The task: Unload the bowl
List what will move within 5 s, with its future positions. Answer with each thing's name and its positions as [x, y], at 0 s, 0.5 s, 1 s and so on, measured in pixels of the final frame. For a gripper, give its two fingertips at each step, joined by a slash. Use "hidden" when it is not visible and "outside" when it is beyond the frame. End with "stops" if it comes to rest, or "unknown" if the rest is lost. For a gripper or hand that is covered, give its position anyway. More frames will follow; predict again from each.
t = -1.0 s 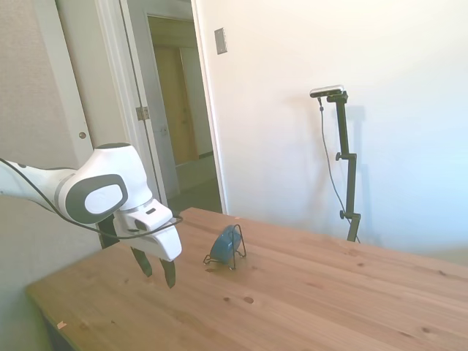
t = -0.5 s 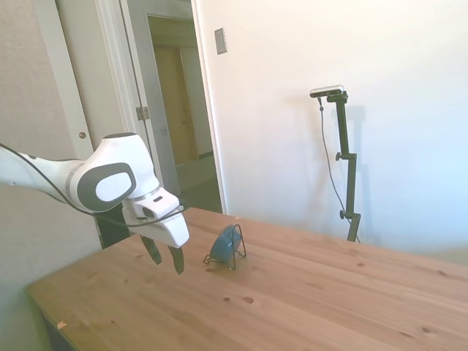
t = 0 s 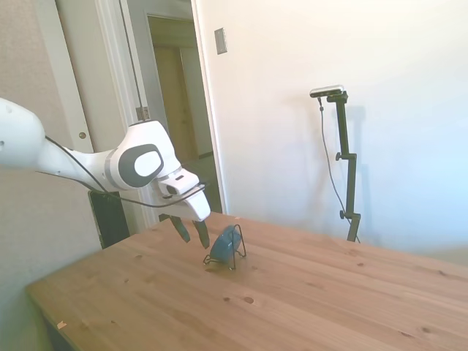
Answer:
gripper: [206, 246]/[189, 240] [223, 231]/[208, 228] [228, 223]/[214, 222] [228, 222]/[216, 222] [228, 224]/[217, 225] [227, 225]/[217, 227] [230, 228]/[219, 230] [231, 231]/[222, 233] [231, 232]/[226, 234] [228, 231]/[227, 232] [227, 230]/[227, 230]

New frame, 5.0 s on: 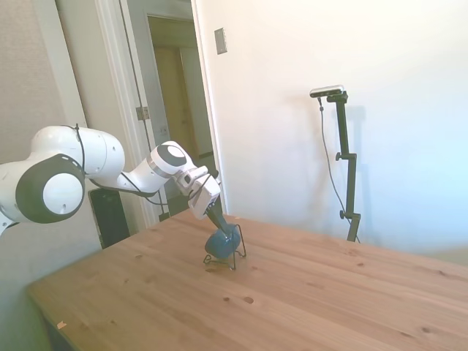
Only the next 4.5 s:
blue bowl: [223, 241] [219, 236] [210, 227] [190, 226] [172, 239] [165, 264] [165, 275] [174, 285] [181, 284] [183, 284]
gripper: [227, 230]/[227, 230] [221, 223]/[221, 223] [215, 217]/[215, 217] [195, 205]/[195, 205] [181, 228]/[181, 228] [175, 262]/[175, 262] [178, 275]/[177, 275] [187, 290]/[187, 290] [196, 291]/[196, 291] [197, 292]/[195, 290]

